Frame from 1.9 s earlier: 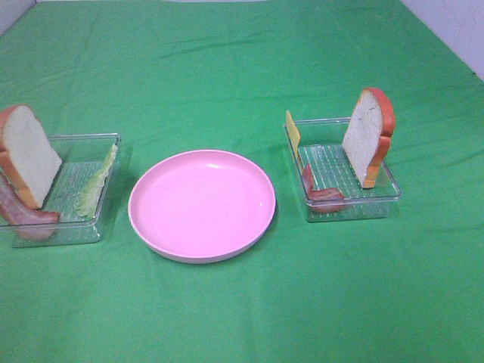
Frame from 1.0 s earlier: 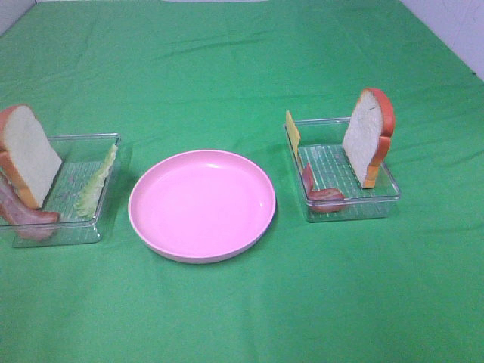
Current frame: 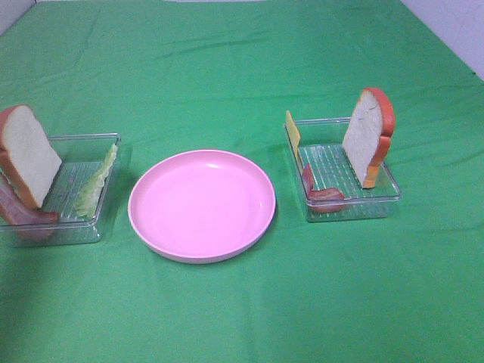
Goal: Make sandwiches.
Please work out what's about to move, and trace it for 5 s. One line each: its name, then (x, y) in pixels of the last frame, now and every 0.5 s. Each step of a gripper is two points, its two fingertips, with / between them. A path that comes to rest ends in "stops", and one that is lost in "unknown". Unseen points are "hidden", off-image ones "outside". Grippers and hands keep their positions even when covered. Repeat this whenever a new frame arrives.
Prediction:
white bread slice: (27, 156) (27, 156) (27, 156) (27, 156) (31, 152) (86, 145) (150, 138) (210, 133) (222, 163) (222, 172) (219, 175)
left gripper: outside outside (0, 133)/(57, 137) (1, 137)/(48, 140) (13, 138)/(34, 138) (71, 130)/(87, 130) (136, 122)/(151, 121) (197, 116)/(211, 115) (209, 147)/(222, 146) (208, 158)/(221, 156) (206, 162)/(218, 160)

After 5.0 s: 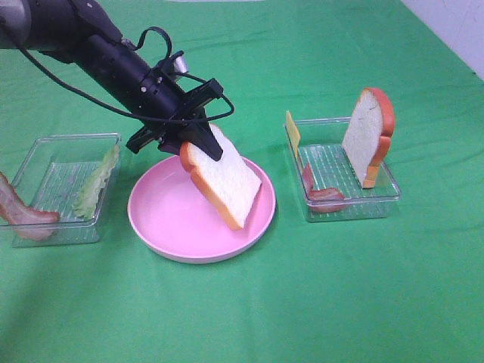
white bread slice: (219, 175) (210, 182) (203, 187) (199, 192) (196, 199) stops
pale green lettuce leaf: (95, 184) (95, 184) (95, 184) (95, 184) (95, 184) (95, 184) (95, 184) (95, 184) (98, 182) (102, 163) (109, 122)
left gripper: (206, 162)/(218, 160) (182, 166)/(221, 158) (170, 156)/(224, 150) (163, 114)/(218, 119) (132, 73)/(191, 82) (96, 107)/(154, 114) (80, 143)/(136, 148) (90, 167)/(140, 171) (100, 168)/(126, 171) (104, 149)/(109, 152) (109, 107)/(114, 110)

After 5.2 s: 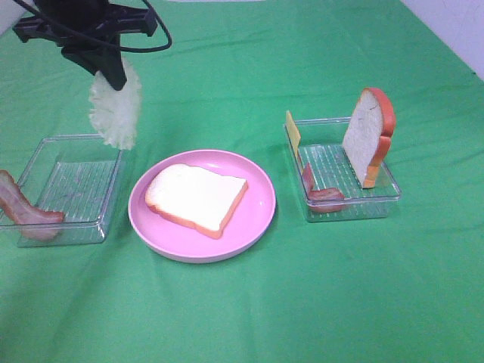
pale green lettuce leaf: (115, 104) (201, 136) (212, 184) (200, 201) (197, 204) stops
left gripper: (115, 88)/(119, 91) (197, 120)/(202, 120) (205, 168)/(211, 168) (174, 179)/(207, 175) (121, 154)/(164, 152) (64, 121)/(112, 124) (7, 88)/(60, 95) (0, 109)/(46, 116) (0, 139)/(38, 145) (0, 167)/(31, 172) (0, 177)/(41, 183)

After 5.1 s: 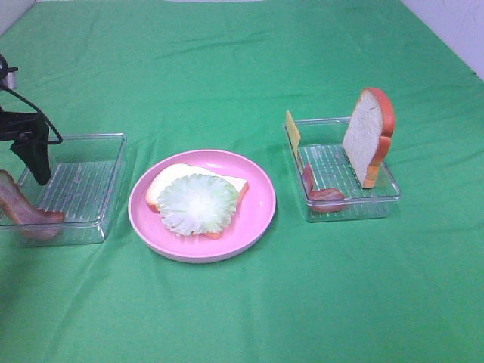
bacon strip: (26, 212) (26, 212) (26, 212) (53, 142) (114, 86) (217, 114) (229, 166) (215, 178) (201, 191) (196, 195) (194, 196)
left gripper: (0, 180)/(43, 185) (0, 190)/(30, 194) (5, 194)/(14, 195) (33, 124)/(39, 126) (96, 67)/(101, 69) (203, 96)/(208, 97) (218, 149)/(222, 150) (197, 162)/(202, 163) (177, 174)/(182, 175) (161, 161)/(176, 164) (139, 127)/(176, 133)

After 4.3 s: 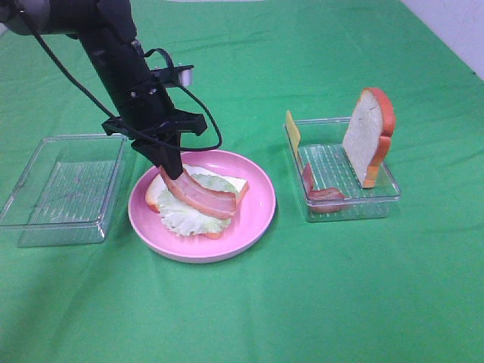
left gripper: (171, 178)/(176, 178) (149, 143)/(176, 148) (128, 108)/(176, 117) (95, 81)/(162, 95) (48, 85)/(122, 105) outside outside outside outside outside outside

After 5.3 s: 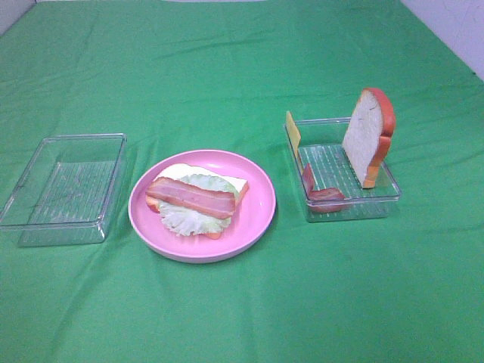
right gripper: outside outside outside (428, 179)/(482, 178) (374, 182)/(441, 177) (313, 183)/(391, 175) (282, 174)/(354, 171) (263, 175)/(331, 175) (276, 187)/(323, 186) (294, 186)/(315, 186) (304, 186)/(314, 185)

